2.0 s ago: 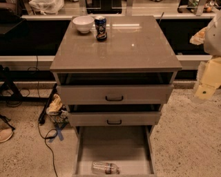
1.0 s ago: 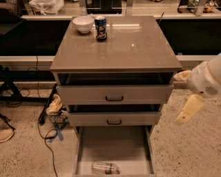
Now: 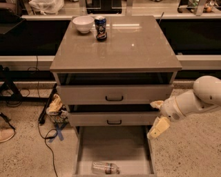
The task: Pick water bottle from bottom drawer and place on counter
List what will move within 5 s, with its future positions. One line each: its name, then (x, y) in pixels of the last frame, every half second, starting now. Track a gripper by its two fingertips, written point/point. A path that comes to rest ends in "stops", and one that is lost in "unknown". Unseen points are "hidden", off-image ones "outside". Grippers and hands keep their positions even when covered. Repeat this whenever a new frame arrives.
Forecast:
robot gripper: (151, 104)/(148, 138) (151, 114)/(153, 148) (149, 126)/(155, 159) (145, 135)/(150, 168) (143, 138)/(148, 170) (140, 137)/(143, 169) (133, 134)/(134, 164) (125, 141)/(124, 169) (122, 143)/(121, 172) (121, 142)/(120, 172) (118, 142)/(117, 172)

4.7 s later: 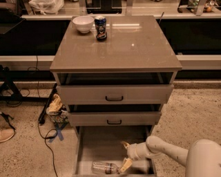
clear plastic water bottle: (105, 168) (105, 168) (105, 168) (105, 168) (104, 167) (104, 165) (103, 163) (103, 162) (104, 162) (105, 162) (110, 161)
robot gripper: (121, 142)/(119, 173) (116, 141)/(116, 171) (112, 140)/(113, 170) (110, 140)/(112, 171) (108, 141)/(110, 172) (106, 143)/(108, 173) (103, 146)/(106, 173) (101, 150)/(104, 170) (100, 154)/(103, 167) (102, 155)/(104, 166) (107, 155)/(109, 166)

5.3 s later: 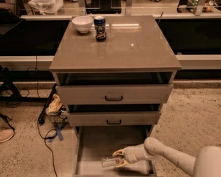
clear plastic water bottle: (115, 161) (121, 160) (124, 155) (131, 148) (141, 142) (145, 137) (154, 124) (163, 113) (167, 108) (170, 99) (168, 83)
robot gripper: (113, 155)/(116, 167) (119, 155)/(123, 166) (123, 150)/(126, 161) (131, 142)/(133, 154) (142, 136)/(143, 148) (145, 132)/(146, 144) (154, 118)/(156, 131) (165, 106)/(165, 121) (169, 100)/(169, 115) (172, 91)/(172, 105) (170, 74)/(171, 89)

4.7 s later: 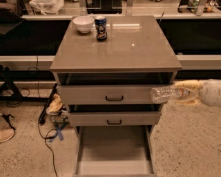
clear plastic water bottle: (170, 94) (168, 77) (165, 65) (163, 55) (161, 45) (154, 43) (147, 40) (140, 40) (133, 40) (128, 41) (124, 43)
robot gripper: (172, 85)/(173, 100) (168, 68)/(171, 83) (165, 56)/(167, 71) (163, 46)/(164, 62) (160, 36)/(160, 53) (153, 34)/(154, 50) (145, 32)/(149, 48) (138, 32)/(142, 47) (132, 32)/(135, 47) (126, 34)/(130, 48) (123, 32)/(128, 51)

